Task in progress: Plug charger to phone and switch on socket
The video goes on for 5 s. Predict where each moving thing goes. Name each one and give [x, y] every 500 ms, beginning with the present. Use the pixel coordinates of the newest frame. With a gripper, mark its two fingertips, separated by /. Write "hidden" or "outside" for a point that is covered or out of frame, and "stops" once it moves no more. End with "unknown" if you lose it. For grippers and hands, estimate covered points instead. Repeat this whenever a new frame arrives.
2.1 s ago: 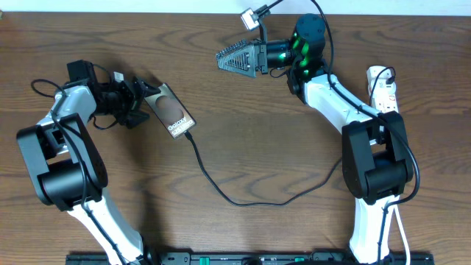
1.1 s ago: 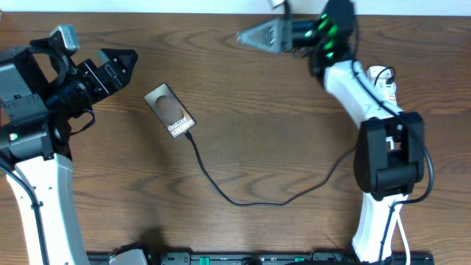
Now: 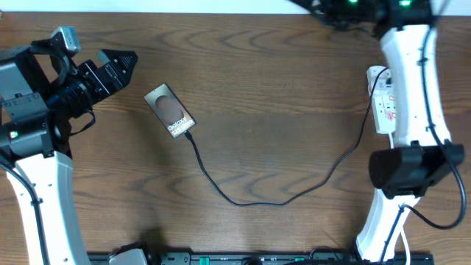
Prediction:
robot's right gripper: outside/[315, 12] [423, 11]/[448, 34] [454, 44]/outside [419, 73]/[442, 87] [382, 83]/[402, 93] [378, 87]/[399, 97] [379, 86]/[400, 95] [377, 82]/[398, 93] [373, 81]/[394, 92] stops

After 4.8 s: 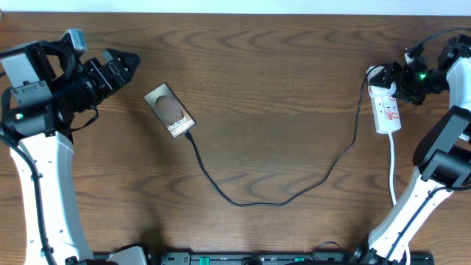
robot's right gripper: [372, 81]/[393, 94] [371, 81]/[393, 94] [371, 80]/[392, 95] [370, 80]/[390, 96] [372, 82]/[393, 98] [388, 71]/[414, 87] [405, 71]/[438, 89] [427, 48]/[468, 69] [401, 48]/[448, 61] stops

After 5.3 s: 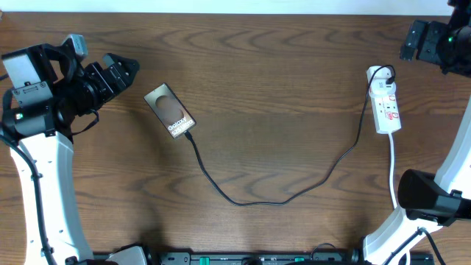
robot's left gripper: [114, 80]/[138, 63] [115, 84]/[138, 66] [114, 92]/[146, 78] [118, 120]/[150, 113] [117, 137]/[150, 135] [117, 147]/[153, 146] [114, 153]/[150, 149] stops

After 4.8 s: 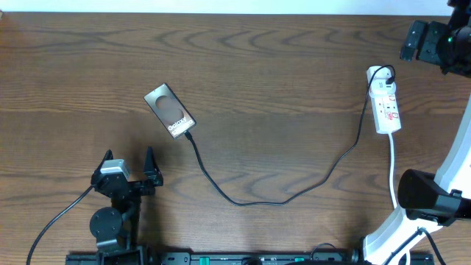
robot's right gripper: [404, 49]/[452, 62] [384, 25]/[432, 34] [355, 31]/[401, 35] [333, 78]/[373, 79] [334, 129]/[373, 128] [332, 147]/[370, 147] [334, 152]/[373, 151] [336, 151]/[376, 149] stops

